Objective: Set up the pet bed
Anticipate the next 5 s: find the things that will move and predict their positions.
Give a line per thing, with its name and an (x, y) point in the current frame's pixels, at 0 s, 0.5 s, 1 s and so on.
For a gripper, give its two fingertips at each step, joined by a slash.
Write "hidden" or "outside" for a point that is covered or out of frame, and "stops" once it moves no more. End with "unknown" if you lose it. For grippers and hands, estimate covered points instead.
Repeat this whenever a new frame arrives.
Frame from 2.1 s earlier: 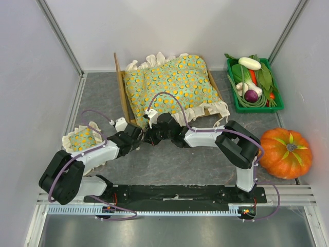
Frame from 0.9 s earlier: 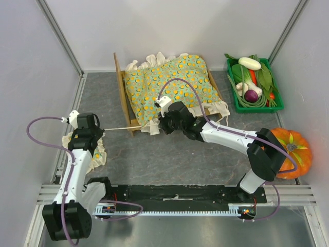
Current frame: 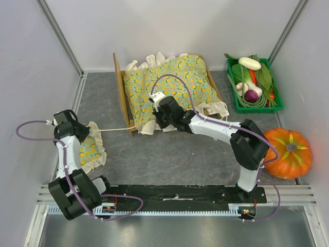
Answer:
wooden pet bed frame: (166, 93) (166, 93) (166, 93) (166, 93) (165, 93) (165, 93) (165, 93) (165, 93) (165, 95) (154, 104) (151, 107)
large ruffled lemon-print cushion with ties: (169, 91) (169, 91) (169, 91) (169, 91) (169, 91) (169, 91) (169, 91) (169, 91) (167, 95) (159, 104) (155, 109)
robot's left gripper: (87, 133)/(87, 133) (89, 130)/(89, 130) (83, 128)/(90, 118) (90, 123)/(98, 114) (99, 122)/(107, 114) (101, 124)/(109, 116) (93, 105)/(106, 98) (112, 100)/(126, 99) (140, 100)/(154, 105) (178, 130)/(192, 141) (182, 136)/(193, 144)
robot's right gripper: (158, 120)/(158, 120) (160, 123)/(160, 123) (144, 144)/(147, 142) (147, 123)/(149, 122) (136, 128)/(138, 128) (137, 133)/(142, 129) (195, 82)/(210, 79) (216, 93)/(227, 94) (215, 100)/(215, 100) (204, 122)/(204, 122) (202, 127)/(207, 128)

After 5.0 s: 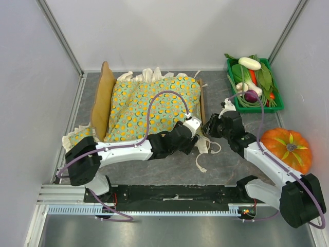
robot's left gripper: (183, 136)/(192, 144) (183, 134)/(183, 134) (171, 124)/(171, 124) (168, 125)/(168, 125) (168, 125)/(168, 125) (168, 124)/(168, 124) (168, 124)/(168, 124) (167, 122)/(167, 122) (165, 121)/(165, 121) stops
robot's right gripper: (202, 127)/(208, 128) (209, 135)/(219, 135) (207, 141)/(216, 140) (205, 140)/(213, 138) (201, 134)/(208, 132) (197, 137)/(203, 134) (197, 137)/(197, 137) (193, 136)/(193, 136) (176, 155)/(179, 154) (186, 147)/(189, 146) (191, 160)/(195, 158)

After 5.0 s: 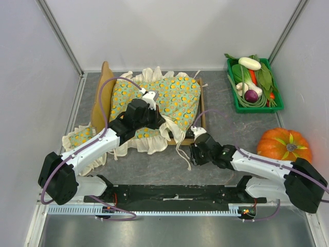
robot's left gripper: (165, 120)/(165, 120) (164, 120)/(164, 120) (164, 119)/(164, 119) (163, 119)/(163, 119) (161, 117)/(161, 117) (159, 116)/(159, 116) stops
robot's right gripper: (191, 160)/(195, 158) (193, 160)/(193, 160) (196, 127)/(196, 127) (194, 131)/(194, 131) (189, 136)/(189, 136) (191, 134)/(199, 131) (183, 143)/(192, 136) (183, 145)/(184, 144) (181, 138)/(187, 132) (179, 144)/(182, 139) (182, 137)/(182, 137)

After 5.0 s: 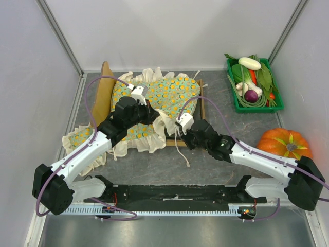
wooden pet bed frame: (150, 108) (150, 108) (150, 108) (150, 108) (150, 108) (148, 103) stops
large ruffled lemon-print cushion with ties: (154, 108) (154, 107) (154, 107) (154, 108) (155, 109) (152, 104) stops
robot's left gripper: (159, 113)/(159, 113) (159, 112)/(159, 112) (159, 113)/(159, 113) (165, 118)/(165, 118) (167, 122)/(174, 125) (154, 124)/(164, 129) (156, 137)/(166, 142) (158, 138)/(169, 143) (158, 137)/(168, 141) (159, 139)/(169, 143) (160, 140)/(170, 145)
robot's right gripper: (182, 138)/(182, 138) (184, 122)/(184, 122) (187, 130)/(187, 130) (191, 136)/(201, 130) (205, 136)/(216, 134) (205, 119)/(205, 119) (201, 121)/(212, 120) (192, 123)/(201, 122) (190, 119)/(190, 119) (199, 119)/(201, 118) (205, 114)/(217, 113)

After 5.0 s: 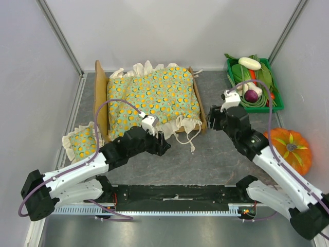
robot's left gripper: (160, 141)/(170, 145) (160, 140)/(171, 145) (158, 140)/(169, 145) (161, 143)/(172, 148) (165, 143)/(177, 147) (169, 143)/(181, 147) (180, 149)/(190, 150) (196, 158)/(203, 155) (200, 159)/(205, 155) (193, 152)/(203, 150) (191, 150)/(200, 149)
robot's right gripper: (206, 117)/(217, 116) (194, 149)/(202, 148) (192, 146)/(192, 146) (206, 152)/(206, 152) (211, 163)/(211, 163) (212, 163)/(212, 163) (209, 158)/(209, 158) (202, 161)/(202, 161) (202, 161)/(202, 161) (206, 161)/(206, 161) (205, 159)/(205, 159)

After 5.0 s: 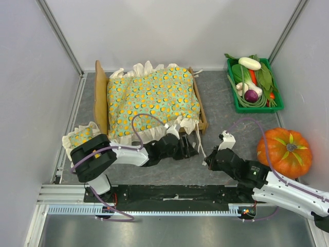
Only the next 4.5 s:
robot's left gripper: (189, 154)/(198, 153) (197, 159)/(204, 155) (203, 157)/(206, 154) (206, 155)/(206, 155) (203, 155)/(203, 155) (201, 157)/(201, 157) (201, 157)/(201, 157) (202, 153)/(202, 153) (198, 138)/(198, 138) (196, 133)/(196, 133)
robot's right gripper: (205, 159)/(205, 159) (204, 159)/(204, 159) (202, 159)/(202, 159) (203, 159)/(204, 159) (205, 146)/(213, 146) (197, 133)/(203, 133) (197, 132)/(197, 132) (199, 131)/(199, 131) (201, 135)/(201, 135) (199, 138)/(199, 138)

